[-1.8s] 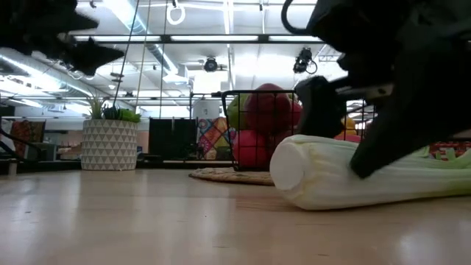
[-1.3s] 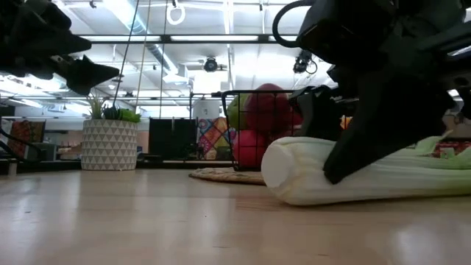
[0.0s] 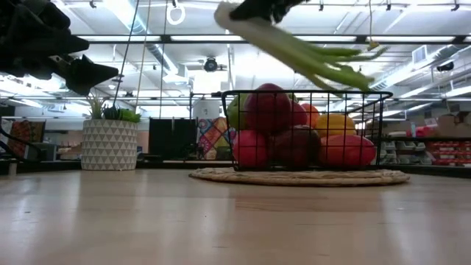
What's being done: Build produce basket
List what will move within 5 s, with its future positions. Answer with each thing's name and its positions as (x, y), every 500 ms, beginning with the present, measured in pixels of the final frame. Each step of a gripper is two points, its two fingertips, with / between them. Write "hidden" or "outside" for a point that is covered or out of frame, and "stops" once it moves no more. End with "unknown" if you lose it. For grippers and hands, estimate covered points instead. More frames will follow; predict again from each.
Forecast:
celery bunch: (294, 50) (296, 85) (302, 88) stops
robot's right gripper: (233, 14)/(235, 19) (229, 71)/(232, 73) (240, 57)/(246, 62) (243, 10)/(242, 31) (349, 54)/(333, 83) outside outside outside outside (389, 73)/(384, 80) (351, 60)/(350, 67)

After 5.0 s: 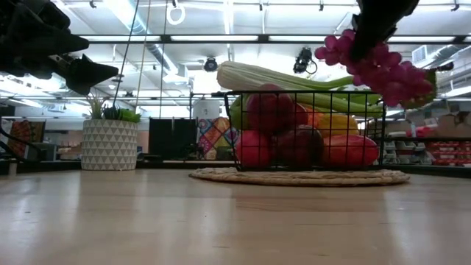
purple grape bunch: (381, 68) (331, 35) (280, 2) (278, 6) (275, 11) (272, 15) (284, 7) (294, 9) (297, 29) (296, 35) (298, 33)
robot's right gripper: (351, 60)/(350, 67) (298, 37)/(298, 45) outside outside outside outside outside outside (288, 27)/(286, 30) (293, 37)/(285, 28) (287, 40)/(280, 29)

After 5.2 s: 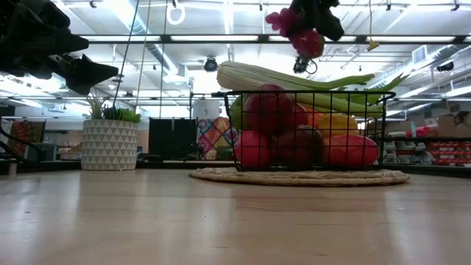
purple grape bunch: (300, 32) (311, 62) (322, 89) hidden hidden hidden hidden hidden hidden hidden hidden
robot's right gripper: (287, 36)/(284, 26) (296, 55)/(299, 56) (307, 77)/(310, 80) (313, 92)/(317, 96) (307, 77)/(311, 85) (301, 37)/(300, 51) (330, 1)/(322, 20) outside/(346, 16) (375, 16)/(357, 37) (375, 20)/(357, 41) (372, 21)/(356, 43)

